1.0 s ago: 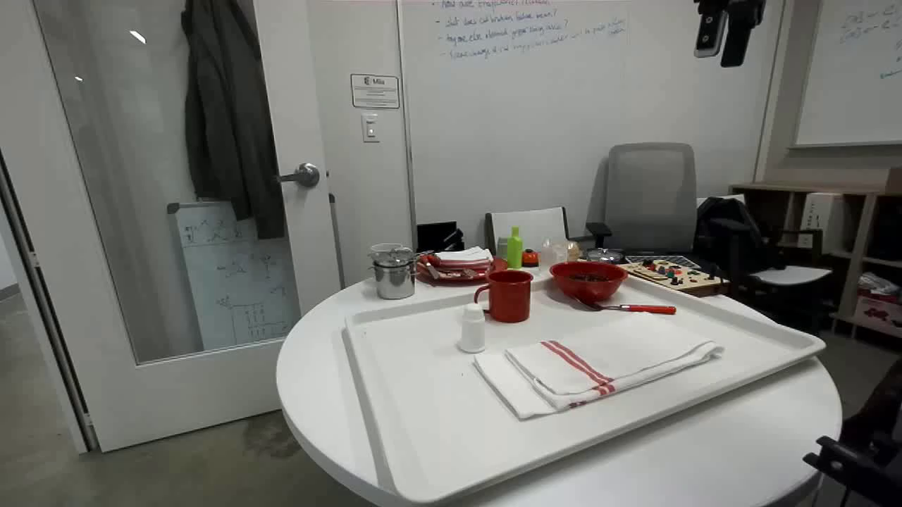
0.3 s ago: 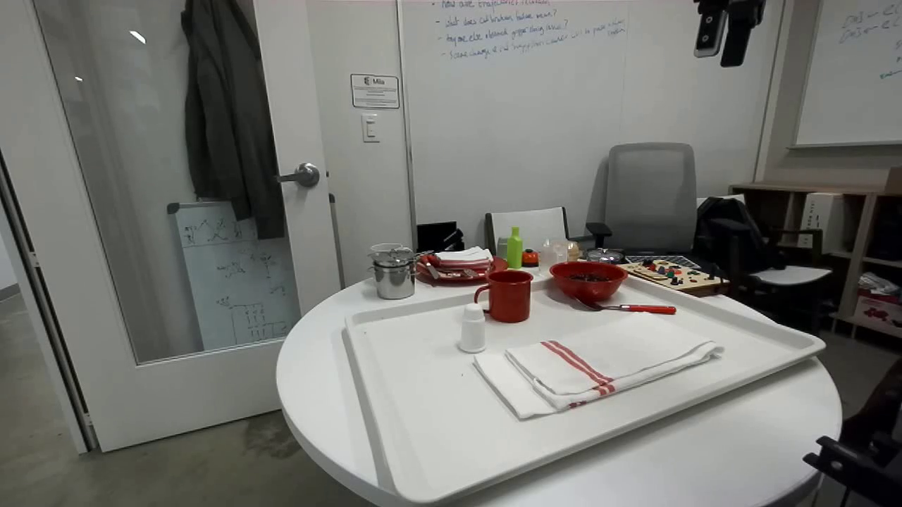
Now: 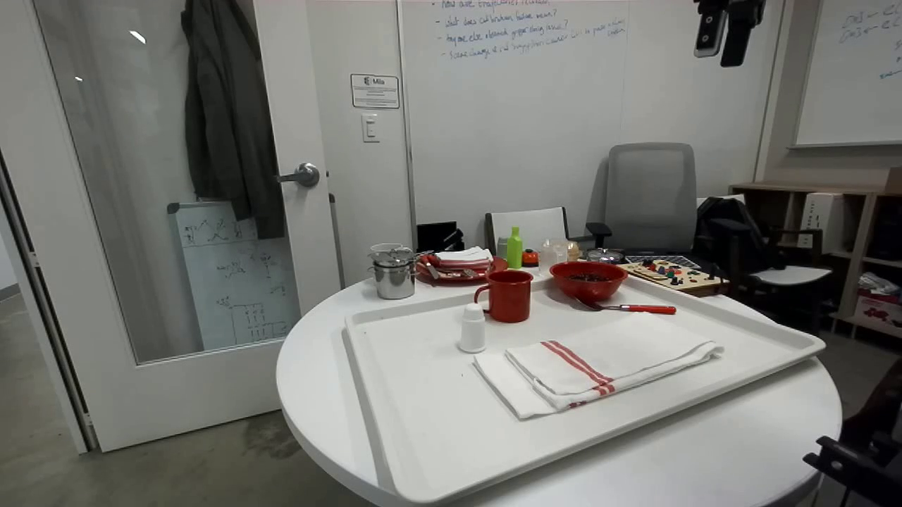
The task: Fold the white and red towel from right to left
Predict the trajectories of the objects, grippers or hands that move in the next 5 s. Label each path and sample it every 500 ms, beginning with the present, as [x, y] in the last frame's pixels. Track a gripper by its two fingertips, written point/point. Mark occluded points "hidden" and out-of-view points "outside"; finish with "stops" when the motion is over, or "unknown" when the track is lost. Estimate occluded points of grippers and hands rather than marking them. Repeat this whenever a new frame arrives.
gripper: [730, 67]/[705, 58] [723, 72]/[696, 66] [683, 125]/[650, 127] [688, 173]/[653, 183] [715, 219]/[678, 230] [728, 259]/[693, 272] [708, 250]/[678, 270] [712, 253]/[681, 274] [716, 256]/[682, 278] [707, 279]/[673, 301] [699, 304]/[666, 325]

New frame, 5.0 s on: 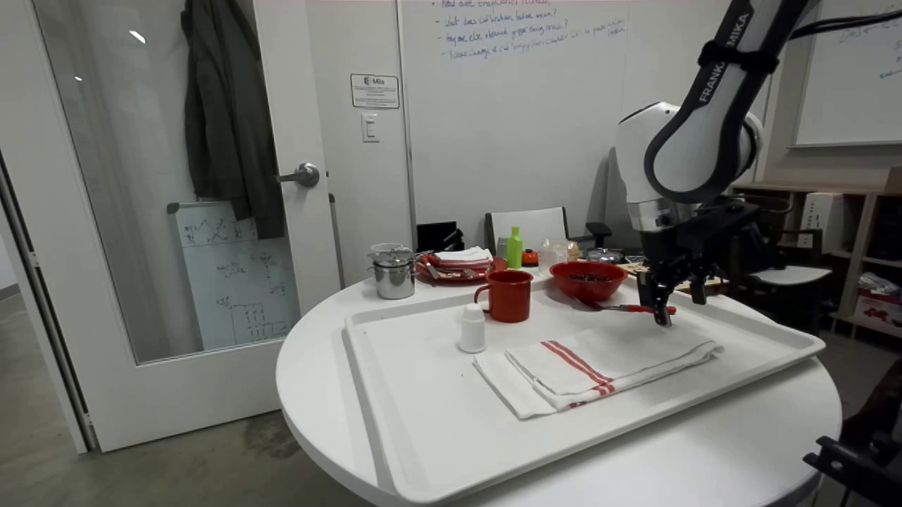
white towel with red stripes: [596, 362] [596, 362] [599, 359] [600, 357] [617, 342] [611, 340] [598, 344] [587, 350] [581, 359] stops
gripper: [699, 304]/[666, 325] [683, 322]/[664, 333] [670, 329]/[668, 330] [667, 319]/[664, 321] [666, 279]/[663, 281] [647, 276]/[645, 278] [607, 281]/[604, 283] [581, 292]/[578, 294] [563, 322]/[561, 324] [553, 347]/[548, 351] [560, 327]/[539, 347]

